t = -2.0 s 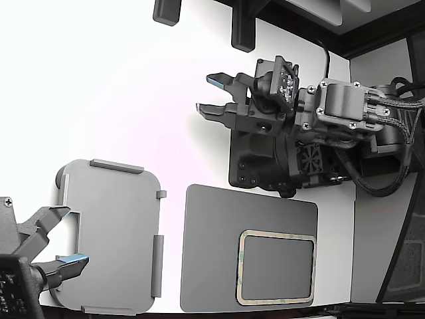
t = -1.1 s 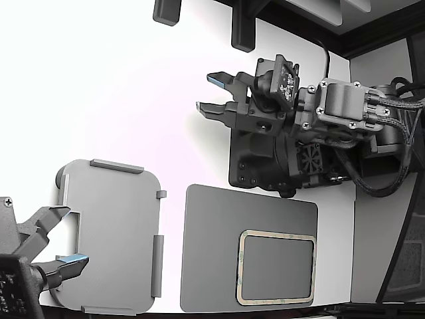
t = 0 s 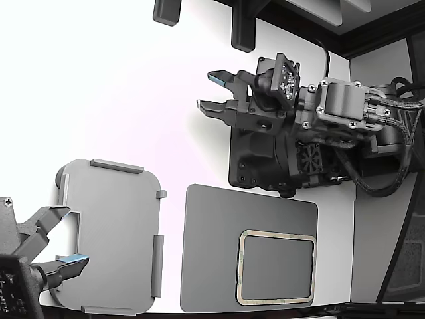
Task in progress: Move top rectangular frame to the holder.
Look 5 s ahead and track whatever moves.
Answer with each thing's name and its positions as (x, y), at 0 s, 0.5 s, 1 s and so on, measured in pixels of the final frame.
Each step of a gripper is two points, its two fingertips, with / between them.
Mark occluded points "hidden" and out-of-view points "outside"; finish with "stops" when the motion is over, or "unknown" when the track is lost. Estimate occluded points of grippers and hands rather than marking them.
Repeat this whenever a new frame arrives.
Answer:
tan-edged rectangular frame: (278, 269) (278, 269) (278, 269) (278, 269) (278, 269) (278, 269) (278, 269) (278, 269) (278, 269) (280, 270) (285, 274)
right gripper: (208, 75)/(198, 104) (217, 59)/(206, 90) (216, 128)/(219, 166) (229, 222)/(238, 248) (243, 283)/(258, 298) (242, 288)/(255, 301) (238, 286)/(250, 299) (233, 282)/(246, 295) (233, 280)/(243, 289) (236, 278)/(244, 284) (244, 277)/(249, 281)

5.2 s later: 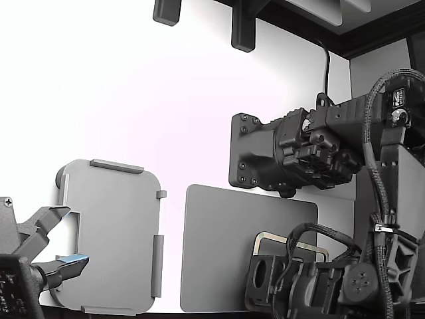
tan-edged rectangular frame: (288, 276) (276, 291) (228, 275) (188, 264) (153, 254) (118, 245) (117, 240) (117, 237) stops
right gripper: (248, 276)/(252, 280) (232, 268)/(236, 273) (201, 224)/(204, 233) (173, 201)/(174, 210) (146, 186)/(147, 194) (120, 170)/(119, 178) (120, 166)/(119, 174) (120, 163)/(119, 171) (119, 164)/(119, 172) (118, 166)/(118, 174) (118, 165)/(116, 177)

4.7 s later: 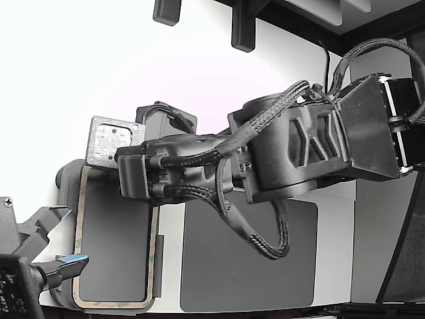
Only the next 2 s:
right gripper: (118, 166)/(118, 174) (118, 165)/(115, 179) (118, 164)/(112, 184) (128, 125)/(118, 157) (182, 77)/(172, 110)

